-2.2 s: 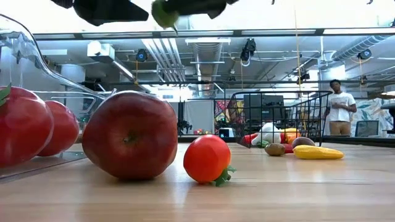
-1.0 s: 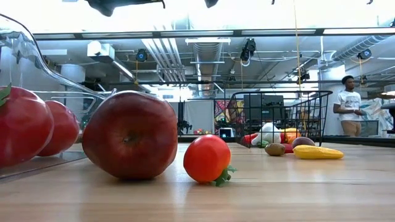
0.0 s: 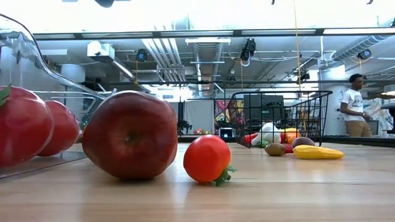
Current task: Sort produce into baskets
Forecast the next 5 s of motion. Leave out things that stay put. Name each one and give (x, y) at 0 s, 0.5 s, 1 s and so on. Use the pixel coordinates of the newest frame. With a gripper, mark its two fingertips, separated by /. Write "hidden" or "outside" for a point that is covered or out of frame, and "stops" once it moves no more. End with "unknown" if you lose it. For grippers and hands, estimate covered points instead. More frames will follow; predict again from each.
robot's left gripper: outside (142, 51)/(143, 49) (132, 96)/(134, 95) (136, 106)/(140, 105) (140, 83)/(142, 79) (136, 40)/(133, 28) (113, 12)/outside (115, 15)/outside (118, 19)/(112, 4) (116, 17)/(109, 2) (116, 17)/(109, 2)
robot's right gripper: outside outside outside outside/(204, 10) (228, 19)/(230, 38) (301, 88)/(289, 91) (296, 110)/(282, 108) (276, 91)/(260, 98) (228, 70)/(216, 83) (224, 130)/(209, 138) (214, 165)/(201, 163)

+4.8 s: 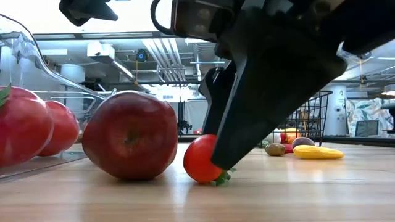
small red tomato: (207, 159) (209, 150) (189, 31) (158, 0) hidden hidden hidden hidden hidden (54, 74) (45, 88)
robot's left gripper: (116, 17)/(109, 2) (117, 17)/(111, 2) (120, 1)/outside outside outside outside outside outside (98, 35)/(94, 26) (55, 79)/(52, 75) (48, 89)/(42, 84)
robot's right gripper: (214, 166)/(199, 164) (210, 162)/(202, 161) (202, 24)/(199, 34) outside outside outside outside outside outside outside/(180, 2) (175, 4)/(184, 17)

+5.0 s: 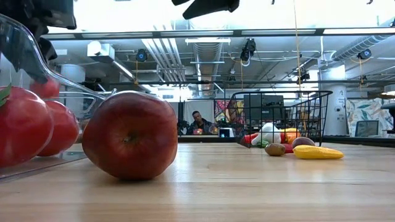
small red tomato: (45, 88) hidden (74, 139) hidden hidden hidden hidden hidden hidden hidden hidden
green cucumber: hidden hidden hidden hidden hidden hidden hidden (176, 142) (201, 94) (239, 60) (272, 86)
robot's left gripper: (48, 89)/(42, 84) (45, 88)/(35, 81) (82, 55)/(72, 48) (90, 50)/(80, 46) (95, 48)/(86, 47) (95, 48)/(86, 47) (95, 48)/(86, 46) (95, 48)/(86, 46) (94, 48)/(87, 44) (81, 43)/(73, 34) (75, 50)/(66, 43)
robot's right gripper: (175, 4)/(184, 17) (173, 10)/(187, 26) (167, 47)/(185, 60) (156, 75)/(176, 86) (139, 113)/(167, 120) (140, 126)/(167, 129) (148, 140)/(173, 140) (160, 140)/(176, 139) (186, 96)/(199, 96) (229, 61)/(238, 60) (261, 92)/(271, 90)

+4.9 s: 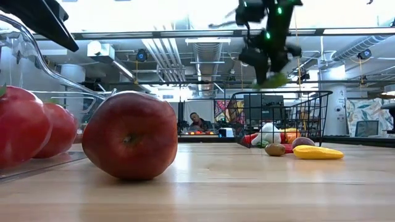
green cucumber: (271, 81) (276, 105) (278, 125) stops
purplish-brown potato: (303, 146) (303, 146) (303, 146) (303, 146) (303, 146) (303, 146) (303, 146) (303, 146) (303, 146) (280, 119) hidden
robot's left gripper: (75, 49)/(66, 42) (77, 50)/(67, 44) (81, 48)/(73, 42) (82, 46)/(74, 39) (90, 42)/(80, 35) (91, 40)/(82, 33) (92, 40)/(82, 33) (92, 40)/(82, 33) (92, 40)/(82, 32) (95, 29)/(82, 18) outside
robot's right gripper: (261, 82)/(270, 80) (266, 114)/(277, 113) (264, 114)/(278, 113) (258, 97)/(272, 98) (239, 50)/(248, 62) (287, 94)/(300, 106) (306, 125)/(321, 129) (298, 140)/(314, 142) (298, 152)/(309, 152) (299, 130)/(303, 132) outside/(185, 8)

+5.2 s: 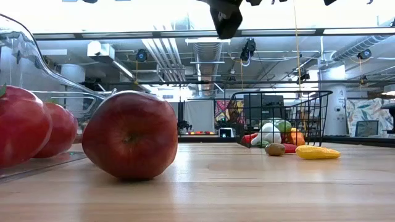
purplish-brown potato: hidden hidden hidden hidden hidden (143, 46) (131, 88) hidden hidden hidden hidden
robot's left gripper: outside outside outside outside outside (144, 36)/(144, 36) (132, 80)/(132, 80) (130, 105)/(130, 105) (133, 106)/(134, 106) (131, 103)/(132, 104) (132, 66)/(133, 64)
robot's right gripper: outside outside outside outside outside outside/(192, 8) outside/(192, 10) outside/(193, 12) outside/(194, 14) stops

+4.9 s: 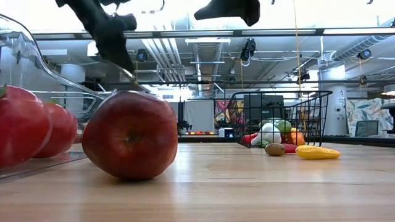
dark red apple: (130, 136) (130, 136) (130, 136) (130, 136) (130, 136) (110, 135) (85, 133) (86, 133) (85, 133) (79, 133) (78, 133)
robot's left gripper: (132, 74)/(133, 73) (119, 40)/(116, 35) (99, 1)/outside (108, 6)/outside (115, 3)/outside (116, 3)/outside (116, 2)/outside outside outside (92, 12)/outside outside
robot's right gripper: outside/(194, 16) (203, 12)/(209, 32) (219, 10)/(219, 30) (190, 32)/(195, 62) (150, 99)/(169, 114) (142, 105)/(164, 119) (126, 137)/(152, 144) (180, 116)/(188, 128) (278, 18)/(263, 70) outside/(221, 47) (144, 66)/(134, 42)

